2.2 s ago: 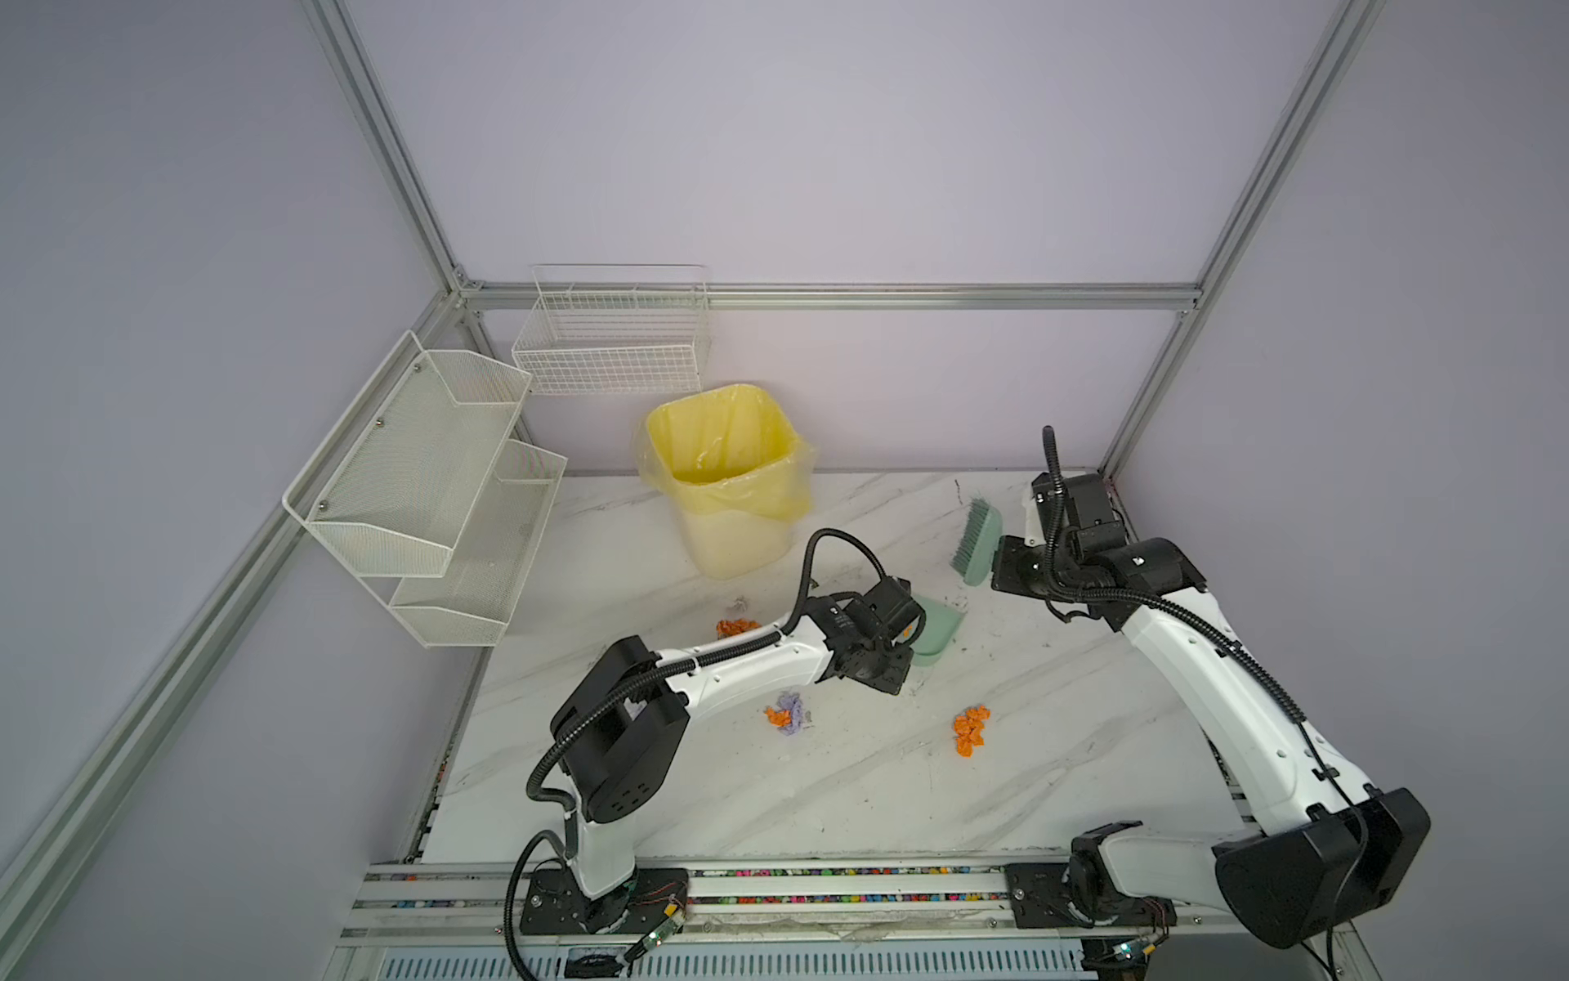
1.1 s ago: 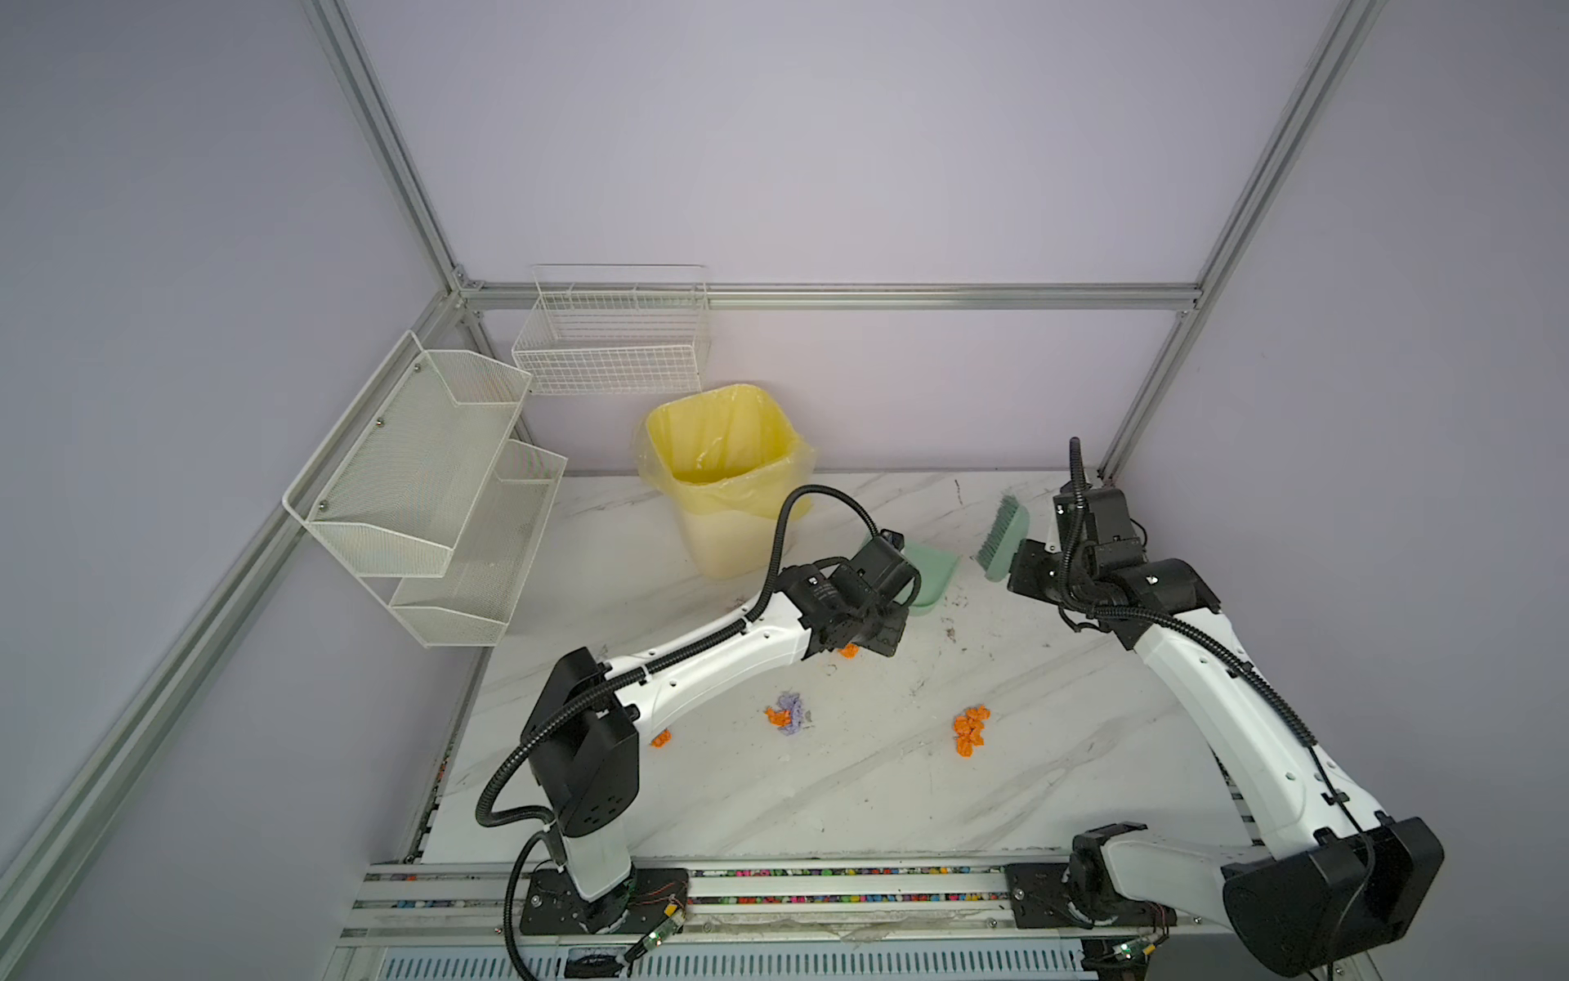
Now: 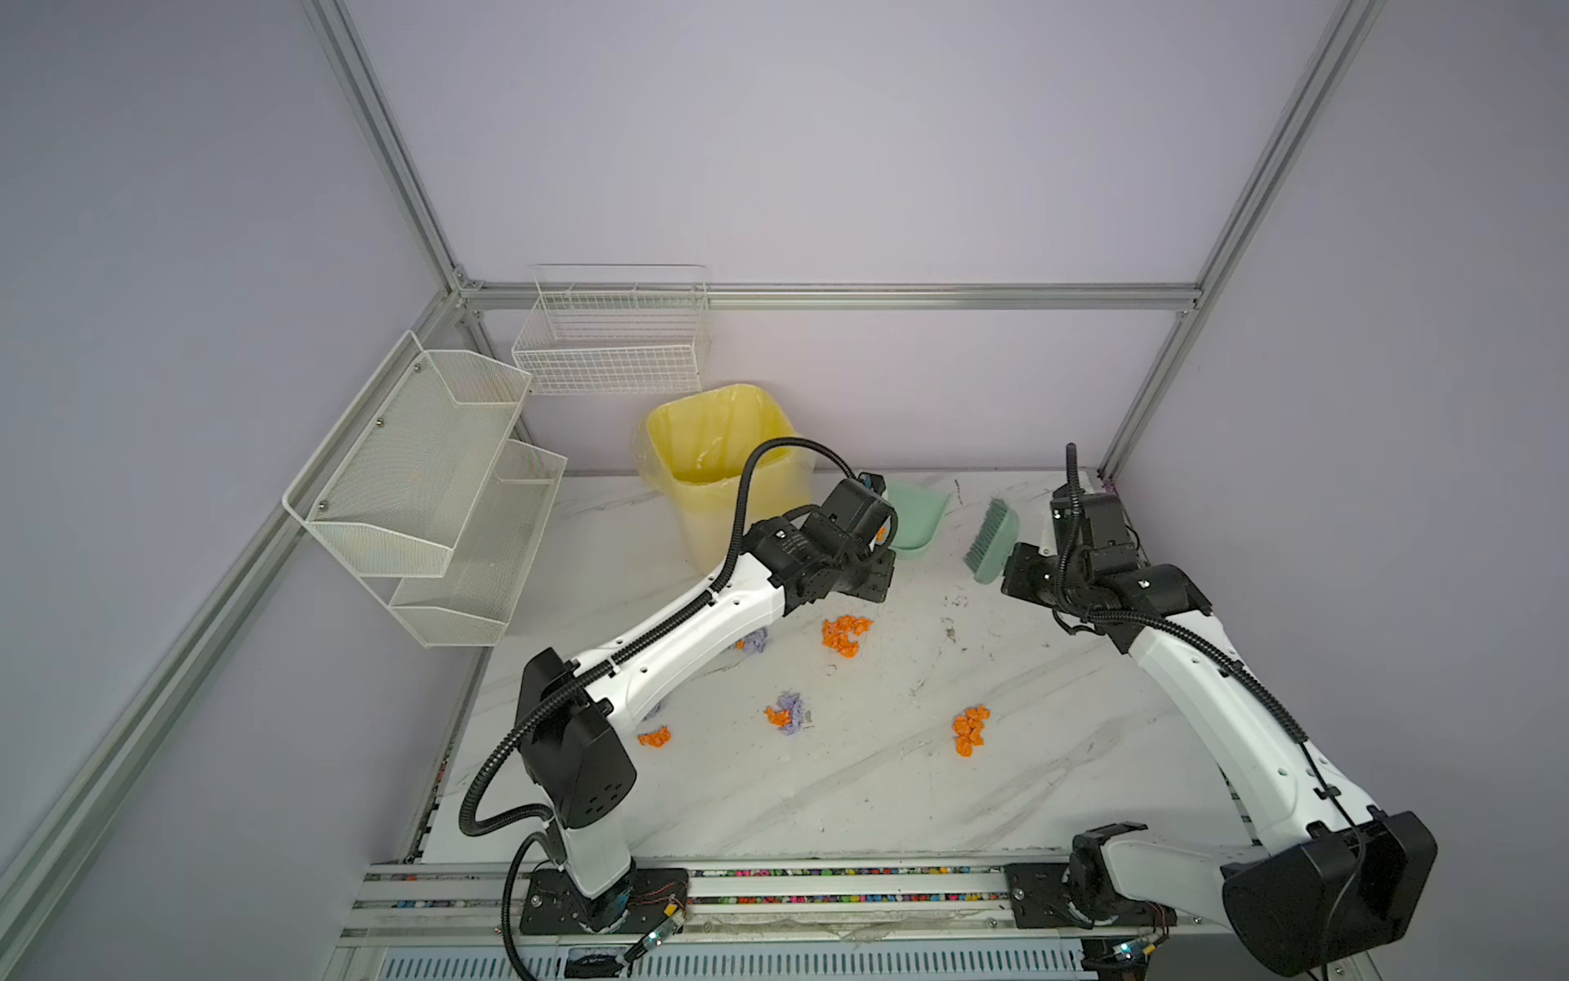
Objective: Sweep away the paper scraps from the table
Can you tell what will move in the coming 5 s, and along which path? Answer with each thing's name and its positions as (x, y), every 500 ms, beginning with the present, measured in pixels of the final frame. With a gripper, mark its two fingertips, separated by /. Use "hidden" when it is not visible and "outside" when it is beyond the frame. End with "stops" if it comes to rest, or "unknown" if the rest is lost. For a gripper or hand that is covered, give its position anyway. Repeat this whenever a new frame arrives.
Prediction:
green dustpan: (907, 520) (887, 478) (853, 454) (826, 442) (783, 416) (742, 408) (722, 425) (716, 412) (716, 410) (724, 409) (768, 462)
green hand brush: (998, 544) (998, 544) (998, 549) (994, 549) (992, 548) (988, 547) (985, 547) (985, 547) (985, 547) (988, 550) (1008, 577)
orange and purple paper scraps: (880, 530) (858, 493) (826, 471) (799, 457) (758, 433) (723, 430) (709, 449) hidden hidden hidden hidden
robot's left gripper: (866, 566)/(881, 570) (850, 527)/(866, 529) (826, 509)/(841, 509) (808, 497)/(823, 496) (776, 475)/(790, 472) (745, 468)/(755, 460) (724, 473)/(727, 462) (727, 458)/(724, 446) (727, 454)/(724, 443) (734, 458)/(732, 447) (775, 496)/(778, 487)

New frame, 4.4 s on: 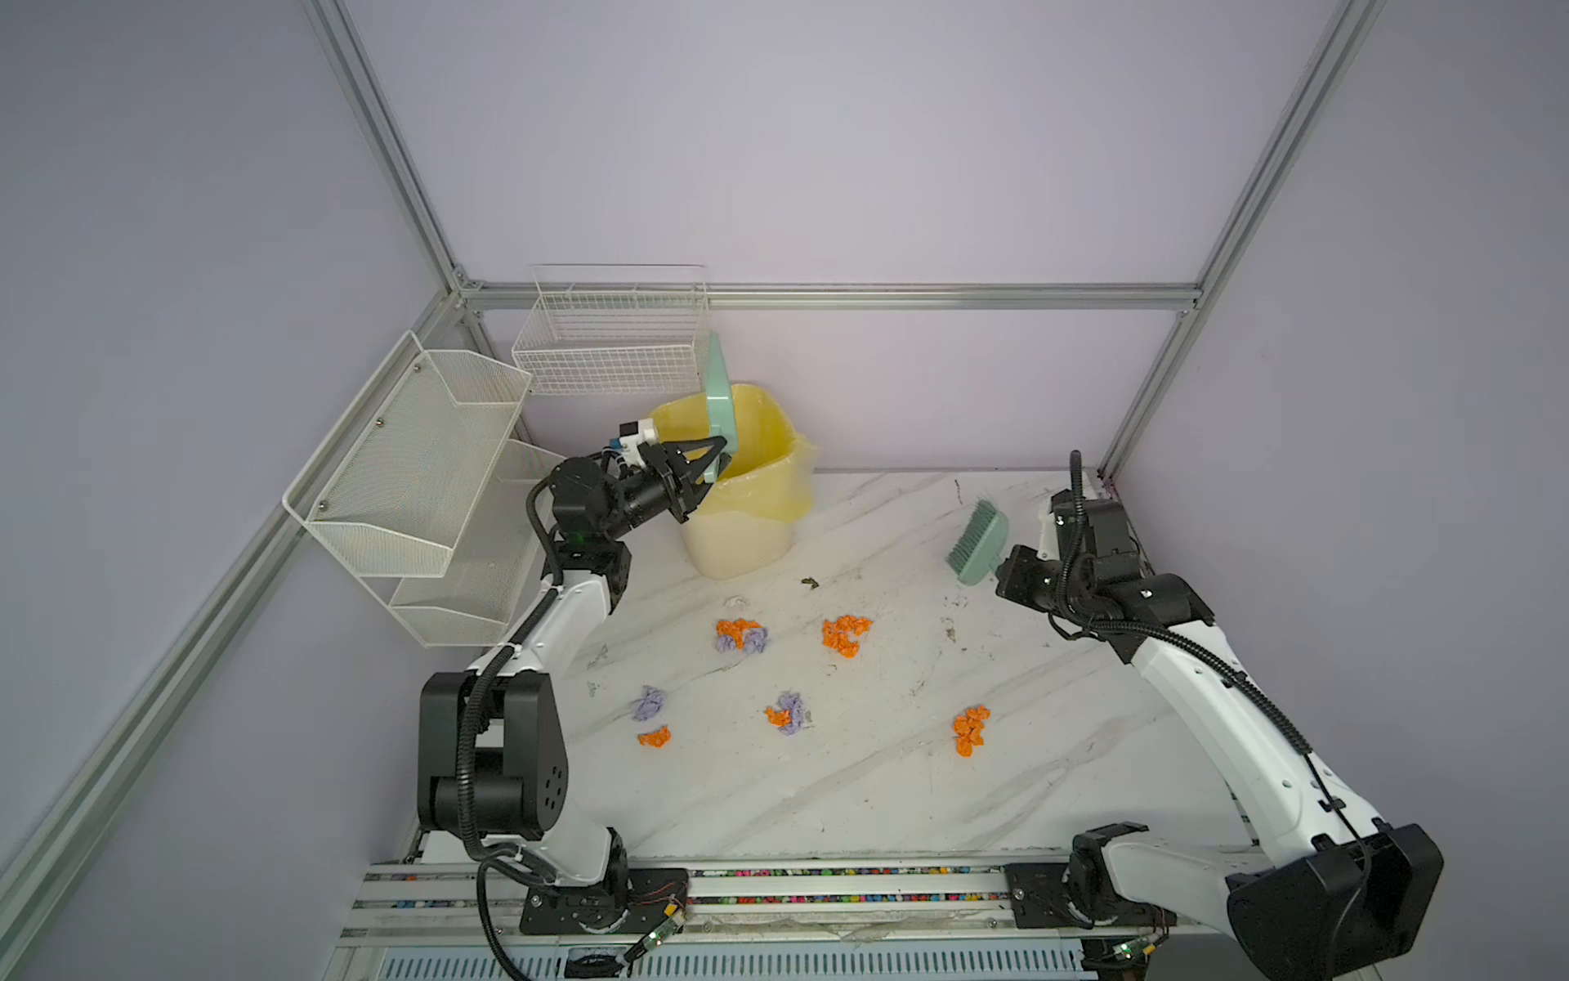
green dustpan: (718, 402) (762, 455) (807, 508) (851, 562) (861, 653) (867, 708) (870, 740) (876, 765) (893, 764) (903, 764) (906, 763)
green hand brush: (985, 547) (1005, 573) (1025, 599) (1044, 625) (1032, 664) (1022, 688) (1014, 702) (1006, 715) (972, 709) (936, 708) (936, 677)
orange paper scraps: (971, 728) (971, 728) (971, 728) (971, 728) (971, 728) (971, 728) (971, 728) (971, 728) (947, 737) (922, 749) (914, 754)
robot's left gripper: (729, 455)/(726, 444) (769, 492)/(772, 482) (812, 552)/(821, 547) (819, 615)/(831, 617) (824, 697)/(836, 703) (831, 760)/(843, 769) (817, 776)/(828, 788) (818, 779)/(828, 791) (833, 777)/(844, 789) stops
robot's right gripper: (1000, 571)/(1006, 573) (1016, 566)/(1022, 568) (1033, 599)/(1040, 601) (1054, 622)/(1061, 624) (1042, 664)/(1050, 666) (1025, 687)/(1032, 687) (1014, 703)/(1021, 703) (1006, 716)/(1013, 716) (989, 720)/(996, 720) (940, 728)/(946, 728) (954, 693)/(961, 693)

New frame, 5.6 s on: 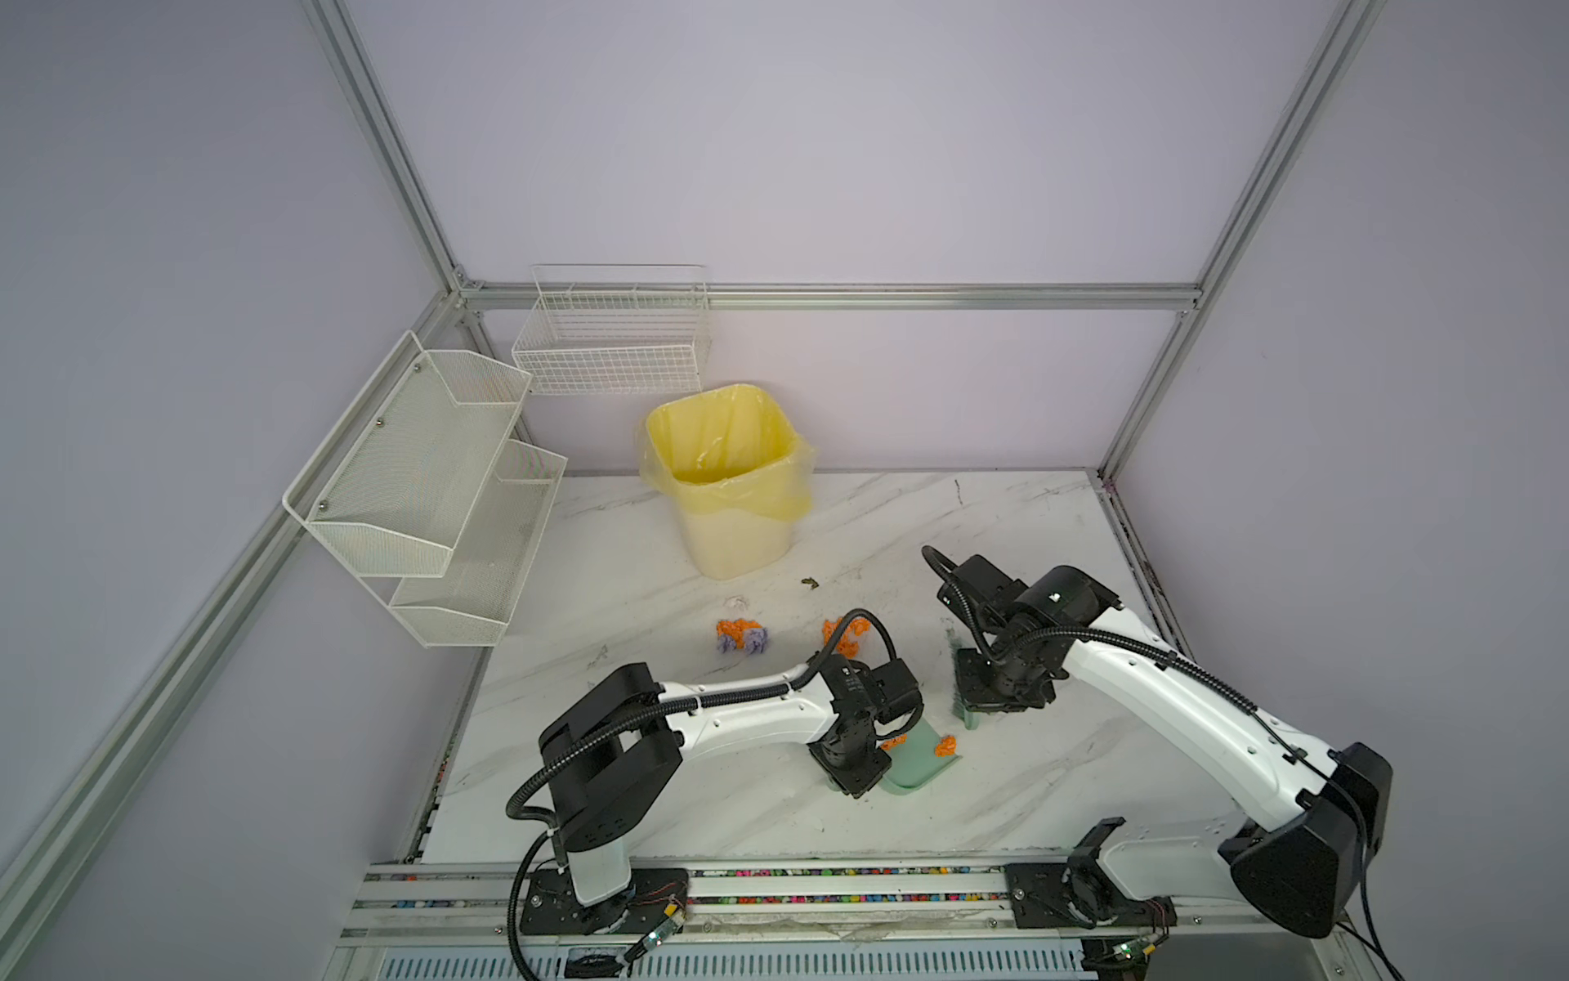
green dustpan: (910, 755) (907, 743) (907, 737) (911, 726) (927, 699) (927, 678) (923, 640) (916, 591) (883, 535) (892, 515) (900, 471)
green hand brush: (964, 679) (954, 694) (939, 649) (948, 605) (971, 559) (978, 550) (981, 548) (983, 549) (973, 559) (971, 547) (968, 547)
orange paper scraps: (917, 743) (914, 733) (906, 727) (911, 716) (924, 689) (924, 666) (919, 631) (911, 588) (873, 535) (875, 522) (883, 478)
robot's left gripper: (846, 773)/(857, 785) (847, 760)/(858, 771) (846, 757)/(857, 768) (851, 747)/(862, 757) (870, 729)/(882, 738) (867, 716)/(881, 724) (880, 680)/(895, 686) (879, 640)/(894, 644) (848, 588)/(863, 590) (859, 570)/(874, 572) (873, 525)/(887, 526)
robot's right gripper: (981, 703)/(988, 703) (973, 711)/(979, 711) (955, 677)/(962, 677) (959, 637)/(965, 637) (977, 589)/(983, 591) (988, 570)/(994, 571) (998, 571)/(1004, 573) (990, 588)/(995, 589) (979, 593)/(985, 595) stops

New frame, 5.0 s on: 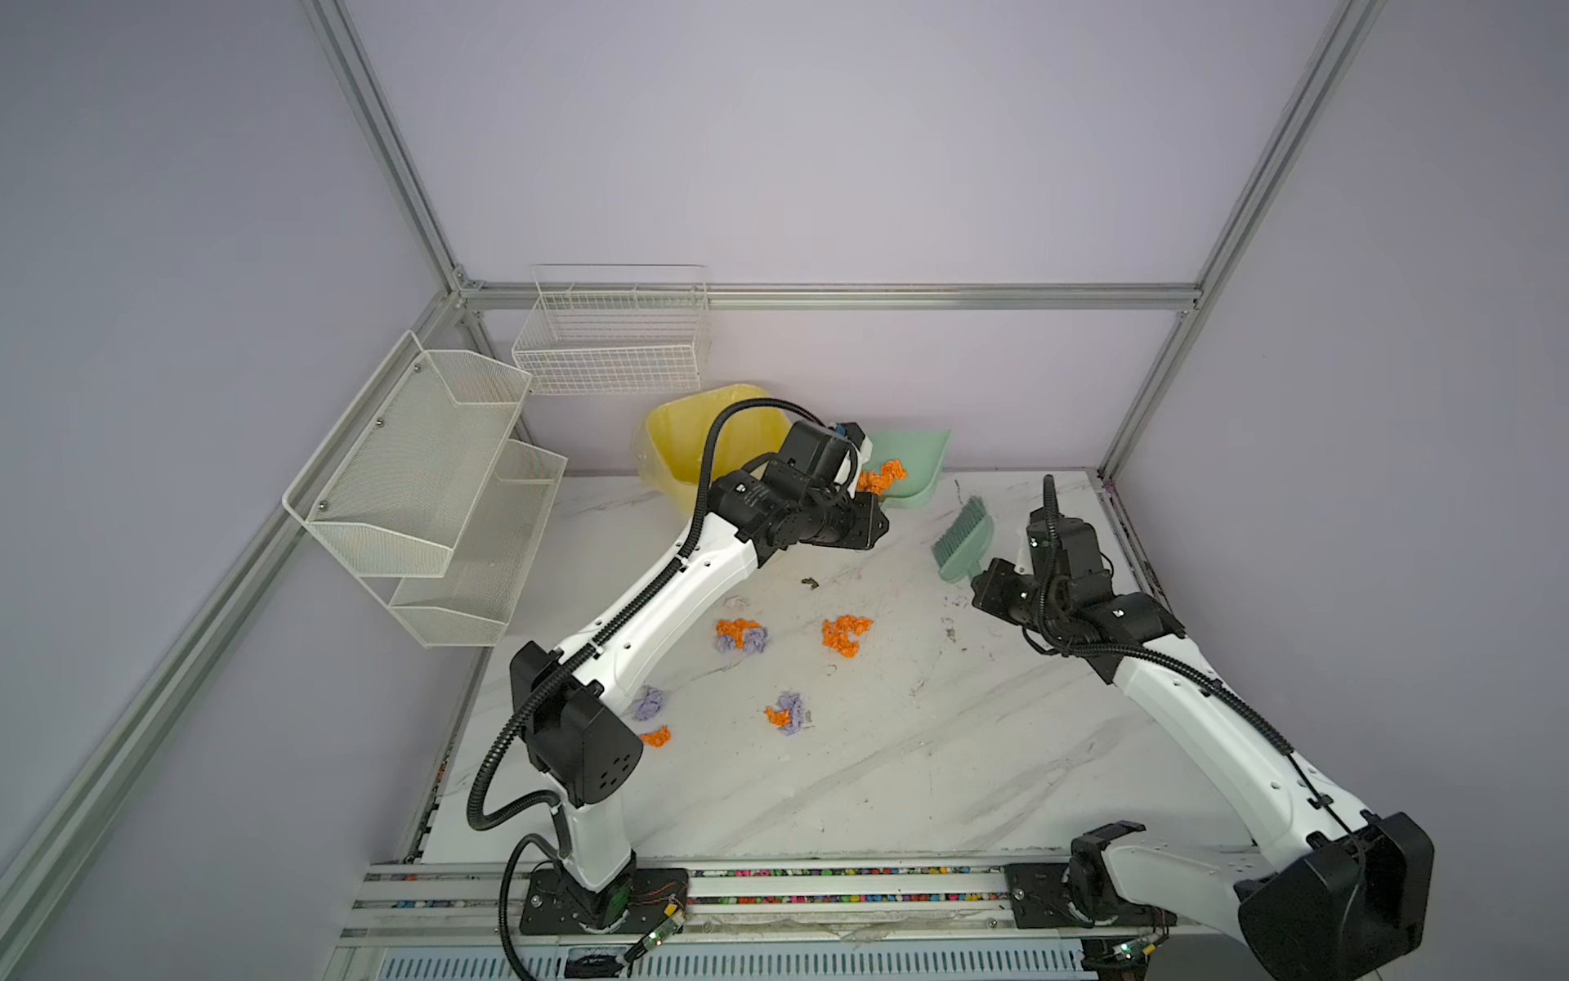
green dustpan: (900, 471) (875, 439) (824, 406) (781, 405) (758, 407) (745, 412) (733, 410) (735, 406) (744, 424) (757, 452) (761, 467)
orange paper scraps: (883, 478) (860, 448) (805, 423) (760, 428) (740, 434) hidden hidden hidden hidden hidden hidden
robot's left gripper: (873, 525)/(887, 526) (867, 497)/(881, 496) (816, 455)/(827, 449) (787, 465)/(794, 456) (765, 462)/(769, 452) (758, 461)/(756, 450) (750, 454)/(745, 444) (750, 454)/(745, 444) (751, 484)/(752, 474) (764, 519)/(770, 511) (754, 531)/(764, 527)

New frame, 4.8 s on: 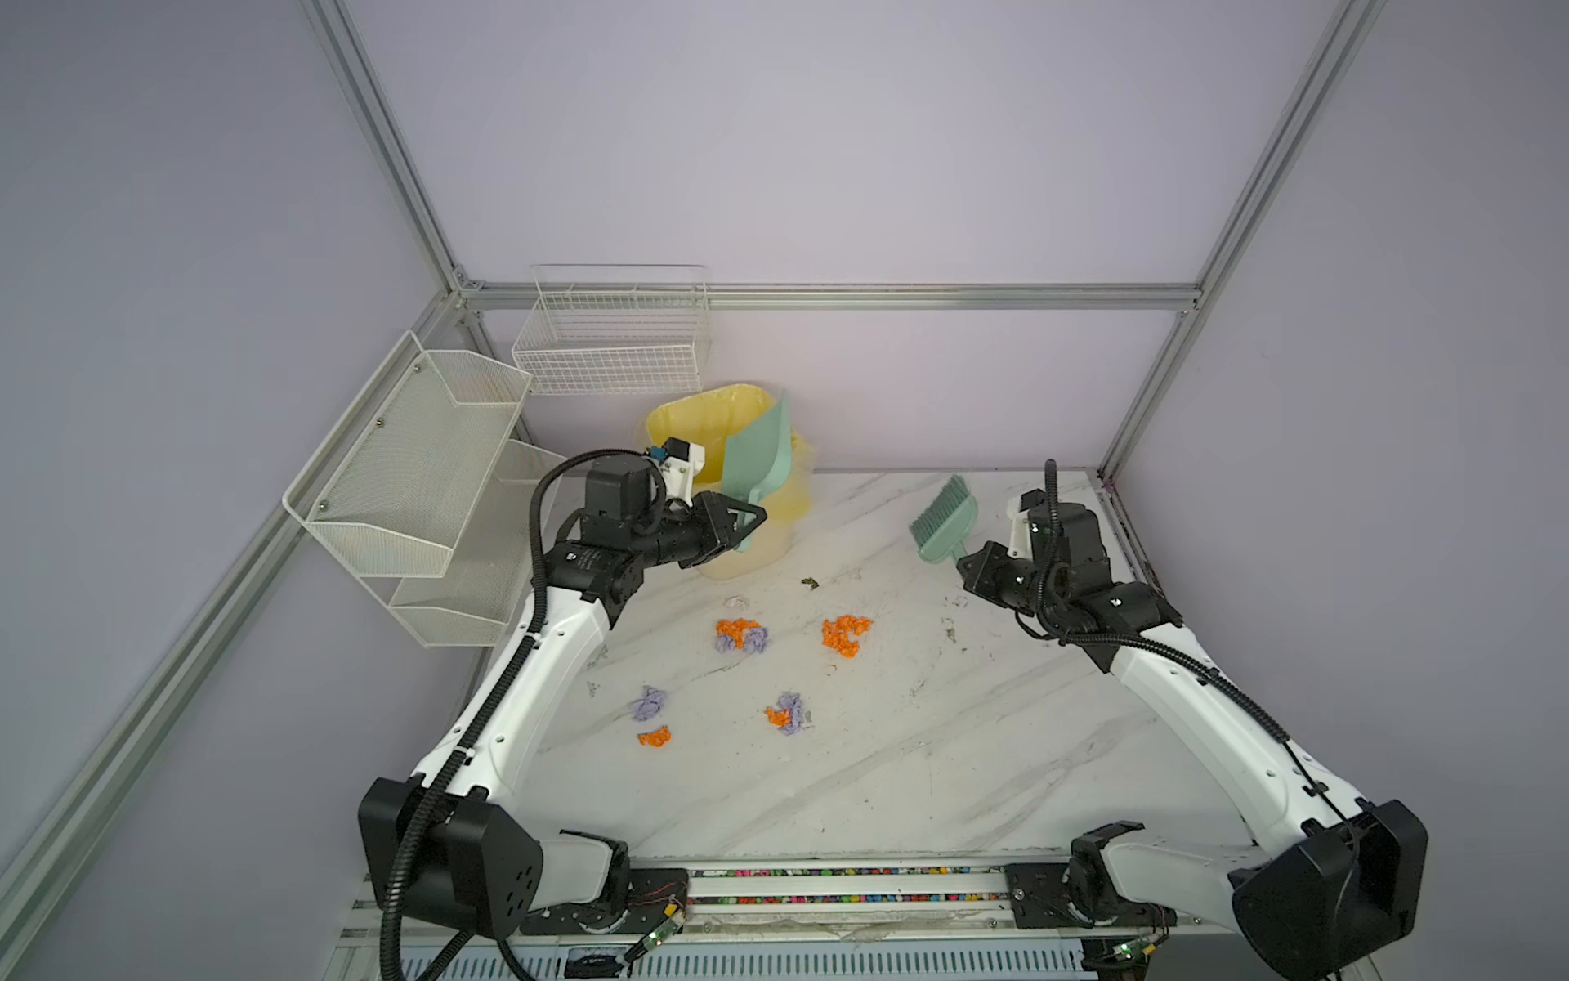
green dustpan: (755, 461) (770, 476) (775, 537) (767, 559) (764, 573) (765, 579) (788, 592) (809, 610) (826, 638) (845, 661) (862, 680)
green hand brush: (951, 527) (941, 532) (905, 547) (860, 557) (845, 590) (843, 614) (868, 620) (908, 615) (935, 589) (952, 564) (953, 552)
orange paper scraps: (846, 633) (846, 633) (846, 633) (846, 633) (846, 633) (852, 634) (873, 640) (906, 643) (919, 640) stops
robot's left gripper: (756, 520)/(764, 514) (761, 544)/(773, 543) (760, 599)/(773, 599) (751, 616)/(764, 615) (744, 633)/(757, 632) (746, 636)/(759, 635) (767, 648)/(781, 648) (782, 661)/(795, 663) (791, 677)/(804, 680) (805, 700)/(818, 705) (815, 714)/(828, 720)
robot's right gripper: (960, 564)/(964, 566) (952, 568)/(956, 571) (917, 579)/(921, 581) (876, 592)/(881, 594) (854, 618)/(858, 620) (854, 638)/(858, 640) (874, 650)/(879, 652) (931, 650)/(936, 652) (943, 600)/(948, 602) (967, 601)/(973, 601) (972, 575)/(978, 574)

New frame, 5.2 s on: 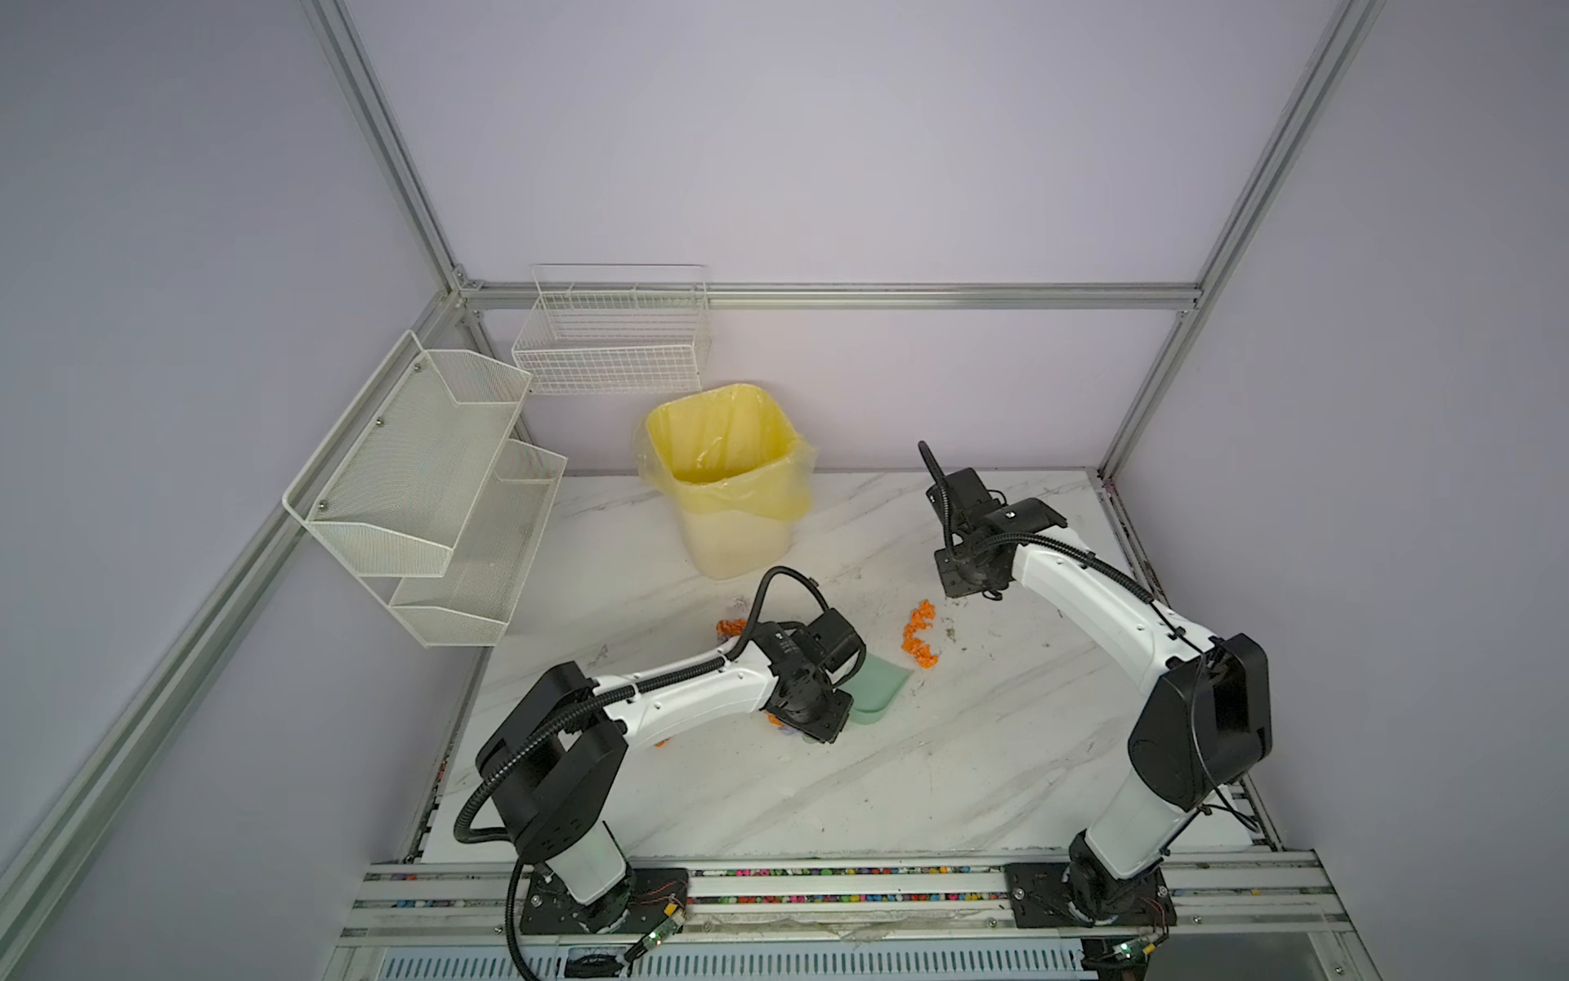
green hand brush: (949, 549) (937, 559) (929, 581) (914, 598) (900, 615) (912, 606) (949, 584) (968, 584) (951, 602) (921, 620) (912, 620)
robot's left gripper: (820, 723)/(833, 729) (835, 728)/(848, 735) (843, 725)/(856, 732) (851, 720)/(863, 726) (851, 713)/(864, 719) stops
robot's right gripper: (968, 576)/(974, 574) (956, 590)/(961, 589) (945, 604)/(951, 603) (929, 620)/(934, 618) (921, 636)/(926, 635) (935, 632)/(940, 631) (966, 617)/(972, 616) (980, 618)/(987, 618) (969, 629)/(975, 628) (942, 646)/(948, 645) (933, 648)/(938, 648)

